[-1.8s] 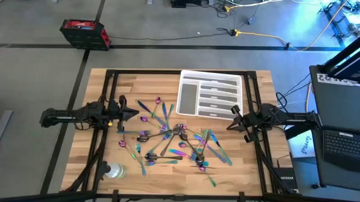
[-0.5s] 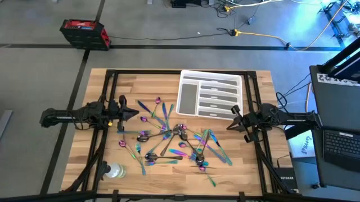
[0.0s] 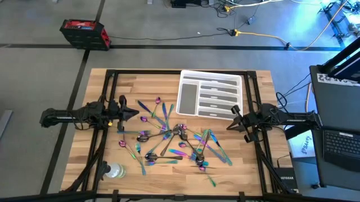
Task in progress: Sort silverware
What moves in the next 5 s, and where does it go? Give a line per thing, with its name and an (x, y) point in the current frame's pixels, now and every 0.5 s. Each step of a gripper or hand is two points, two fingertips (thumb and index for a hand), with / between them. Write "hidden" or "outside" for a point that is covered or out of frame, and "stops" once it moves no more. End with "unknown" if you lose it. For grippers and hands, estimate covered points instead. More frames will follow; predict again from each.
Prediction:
human hand: outside outside outside outside outside outside outside (206, 197)/(207, 192) (204, 195)/(204, 189) (203, 194)/(201, 187) (198, 194)/(195, 187)
robot's right gripper: (226, 129)/(226, 129) (229, 131)/(229, 131) (224, 118)/(224, 118) (223, 119)/(223, 119) (223, 113)/(223, 111) (213, 103)/(214, 98) (192, 83)/(194, 78) (187, 82)/(188, 78) (187, 82)/(188, 79) (185, 83)/(186, 79) (178, 86)/(178, 82)

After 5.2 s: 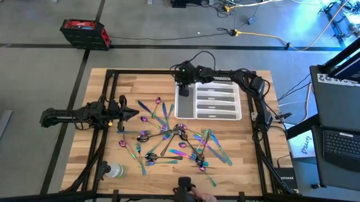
white cutlery tray: (208, 96) (207, 96) (209, 97) (208, 97) (204, 98) (194, 101) (188, 102) (189, 102) (193, 101) stops
iridescent fork: (168, 118) (168, 118) (168, 118) (168, 118) (166, 118) (160, 119) (156, 120) stops
robot's right gripper: (176, 85)/(176, 81) (174, 95)/(174, 92) (176, 97)/(176, 97) (183, 102)/(183, 102) (175, 103)/(175, 103) (164, 108)/(164, 108) (158, 107)/(158, 107) (171, 105)/(171, 105) (175, 98)/(175, 98) (177, 111)/(177, 111) (191, 149)/(192, 146)

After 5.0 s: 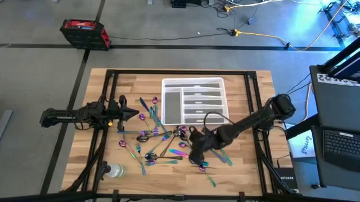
large black spoon: (190, 144) (190, 144) (190, 144) (190, 144) (190, 144) (190, 144) (191, 144) (192, 143) (193, 139) (198, 125) (202, 116)
robot's right gripper: (191, 149)/(192, 146) (187, 144)/(189, 141) (190, 144)/(191, 142) (191, 141)/(193, 138) (191, 142)/(193, 140) (192, 143)/(194, 141) (194, 144)/(194, 144) (190, 144)/(190, 144) (190, 141)/(190, 141) (189, 129)/(189, 129) (201, 116)/(201, 116)

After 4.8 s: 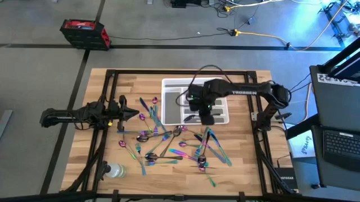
robot's right gripper: (200, 118)/(200, 118) (202, 118)/(202, 118) (202, 118)/(202, 118) (202, 122)/(202, 119) (201, 118)/(200, 116) (194, 115)/(194, 113) (189, 117)/(188, 115) (189, 118)/(188, 116) (190, 117)/(190, 117) stops

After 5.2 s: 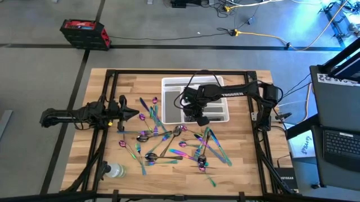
robot's right gripper: (190, 119)/(190, 118) (185, 117)/(184, 116) (166, 127)/(167, 126) (165, 139)/(167, 139) (165, 143)/(169, 143) (169, 142)/(175, 143) (169, 139)/(174, 140) (172, 140)/(175, 140) (173, 140)/(174, 140) (172, 141)/(172, 141) (178, 135)/(178, 135)

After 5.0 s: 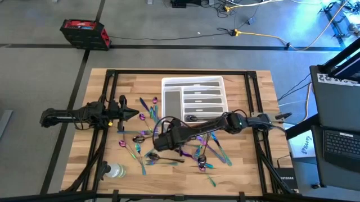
large black spoon: (174, 140) (175, 125) (184, 113) (197, 112) (204, 117) stops
large black spoon: (165, 158) (165, 158) (165, 158) (165, 158) (165, 158) (165, 158) (165, 158) (165, 158) (165, 158) (167, 157) (169, 152)
robot's right gripper: (178, 135)/(178, 135) (182, 120)/(182, 120) (184, 113)/(184, 113) (199, 113)/(199, 113) (200, 117)/(200, 117) (200, 117)/(200, 114) (178, 135)/(177, 131) (163, 156)/(163, 154) (159, 159)/(159, 156) (162, 158)/(163, 157) (165, 146)/(165, 146)

